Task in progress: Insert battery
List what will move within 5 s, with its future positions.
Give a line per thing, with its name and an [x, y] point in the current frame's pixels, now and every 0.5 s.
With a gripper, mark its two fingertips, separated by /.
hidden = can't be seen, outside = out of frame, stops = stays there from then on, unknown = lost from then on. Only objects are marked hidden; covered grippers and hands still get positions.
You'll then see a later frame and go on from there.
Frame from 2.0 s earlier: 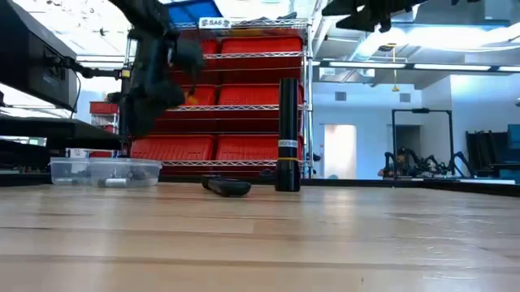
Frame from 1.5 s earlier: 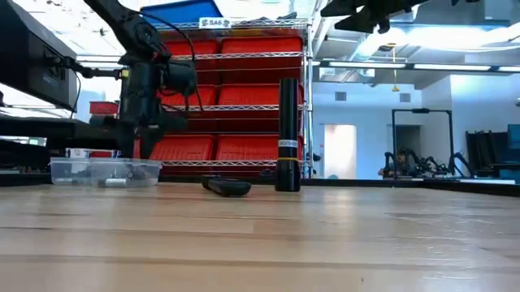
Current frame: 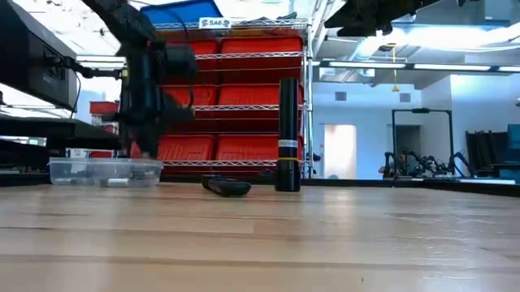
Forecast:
black and copper battery: [153, 156] [213, 105] [273, 54] [298, 37] [300, 18] [297, 2] [294, 1] [293, 0] [293, 0] [293, 1] [294, 7]
left gripper: [149, 157]/[155, 157] [211, 104]/[215, 106] [273, 52]/[275, 55] [298, 35]/[300, 38] [300, 15]/[302, 18] [297, 0]/[298, 3] [293, 0]/[295, 1] [292, 0]/[294, 1] [292, 0]/[294, 1] [287, 0]/[291, 2] [270, 1]/[273, 9]
right gripper: [323, 25]/[336, 34] [331, 30]/[342, 43] [339, 34]/[349, 51] [339, 32]/[348, 53] [318, 12]/[319, 30] [296, 0]/[295, 10] [290, 0]/[291, 6] [289, 0]/[291, 3] [291, 0]/[292, 0] [291, 0]/[292, 0] [289, 2]/[291, 4]

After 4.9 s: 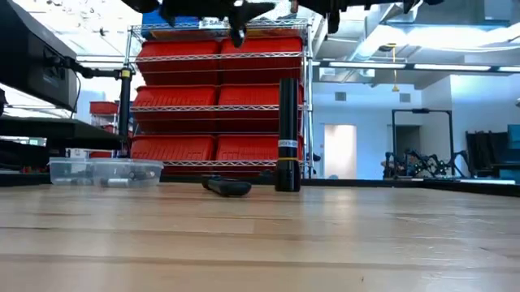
black and copper battery: [294, 4] [292, 26] [282, 64] [285, 70] [285, 72] [283, 72] [282, 73] [282, 77] [282, 79] [281, 79] hidden
black flashlight with yellow band: [288, 135] [288, 135] [288, 135] [288, 135] [287, 135] [286, 135] [284, 135] [283, 135] [283, 135] [282, 135] [235, 154]
left gripper: [272, 0]/[276, 6] [257, 6]/[258, 22] [231, 15]/[230, 32] stops
right gripper: [290, 0]/[292, 2] [285, 18]/[286, 22] [273, 56]/[276, 61] [278, 63]/[280, 68] [277, 65]/[279, 69] [275, 66]/[277, 70] [272, 67]/[275, 71] [276, 61]/[279, 68] [278, 59]/[282, 68] [275, 69]/[278, 74] [277, 70]/[279, 74]

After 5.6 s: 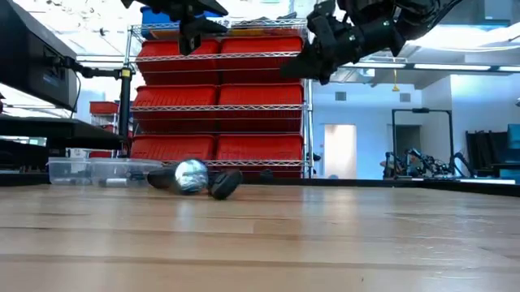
black flashlight with yellow band: [179, 177] [127, 175] [123, 175] [123, 175] [123, 175] [122, 175] [131, 163] [193, 103] [192, 76] [199, 67] [207, 58]
left gripper: [229, 14]/[228, 31] [201, 50]/[193, 62] [153, 122]/[138, 133] [156, 140]/[136, 145] [155, 163]/[129, 166] [160, 180]/[135, 180] [171, 174]/[151, 175] [218, 105]/[201, 105] [225, 72]/[211, 79] [233, 60]/[222, 69] [241, 48]/[233, 59]
right gripper: [279, 71]/[281, 75] [281, 75]/[283, 79] [268, 102]/[280, 118] [269, 107]/[279, 123] [274, 113]/[285, 129] [279, 120]/[288, 136] [283, 115]/[292, 130] [287, 69]/[292, 80] [287, 36]/[289, 54] [284, 26]/[285, 42] [281, 16]/[281, 29]

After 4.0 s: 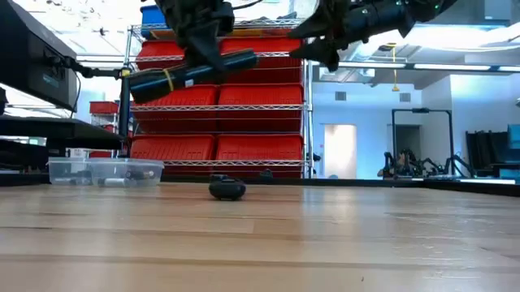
black flashlight with yellow band: [192, 76] [199, 67] [207, 58] [212, 50] [213, 46] [213, 47] [202, 51] [198, 53] [200, 51] [199, 52] [197, 56]
left gripper: [225, 72]/[211, 79] [233, 60]/[222, 69] [241, 48]/[233, 59] [246, 37]/[241, 51] [247, 30]/[243, 45] [248, 27]/[244, 42] [240, 33]/[237, 52] [238, 36]/[237, 56] [241, 32]/[241, 54] [240, 32]/[239, 55] [238, 37]/[235, 58]
right gripper: [287, 36]/[289, 54] [284, 26]/[285, 42] [281, 16]/[281, 29] [279, 11]/[277, 21] [276, 11]/[275, 20] [272, 7]/[271, 14] [273, 18]/[272, 28] [274, 21]/[273, 34] [275, 18]/[275, 30] [279, 21]/[280, 30] [285, 27]/[287, 33]

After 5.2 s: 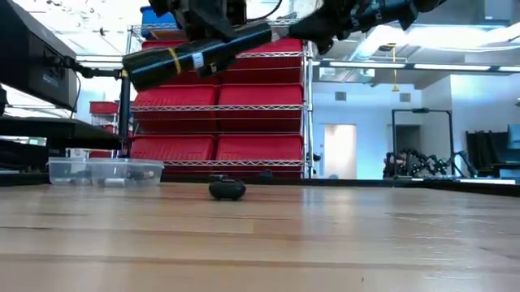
black and copper battery: [284, 32] [332, 94] [380, 155] [407, 185] [415, 190] stops
black flashlight with yellow band: [196, 58] [208, 60] [221, 63] [245, 49] [269, 33] [282, 31] [293, 60] [303, 100] [310, 133] stops
left gripper: [236, 39]/[233, 59] [247, 42]/[242, 59] [257, 45]/[251, 59] [273, 28]/[264, 40] [289, 9]/[281, 20] [301, 4]/[296, 20] [279, 38]/[273, 59] [253, 75]/[246, 100] [250, 78]/[241, 103] stops
right gripper: [288, 29]/[289, 34] [334, 92]/[336, 96] [380, 155]/[383, 157] [350, 99]/[353, 113] [297, 13]/[300, 35] [285, 2]/[288, 13] [285, 20]/[288, 29] [288, 51]/[293, 59] [292, 88]/[297, 94] [289, 84]/[295, 91] [307, 49]/[314, 62]

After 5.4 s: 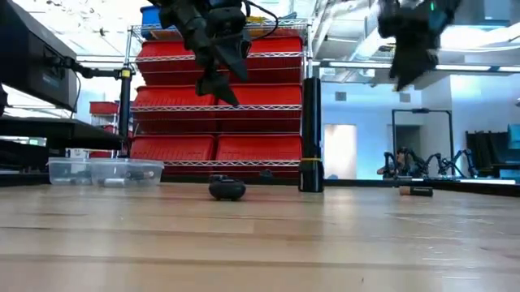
black and copper battery: [416, 191] [416, 191] [416, 191] [416, 189] [402, 129] hidden hidden hidden hidden hidden [151, 73]
left gripper: [247, 81]/[239, 106] [249, 82]/[238, 106] [249, 82]/[238, 106] [249, 82]/[238, 106] [252, 64]/[241, 83] [273, 12]/[272, 22] outside outside outside outside [154, 76]/[149, 76]
right gripper: [390, 78]/[396, 91] [415, 174]/[424, 174] [419, 192]/[425, 190] [422, 194]/[426, 191] [404, 134]/[409, 132] [343, 25]/[347, 27] outside outside outside outside [319, 0]/[322, 2]

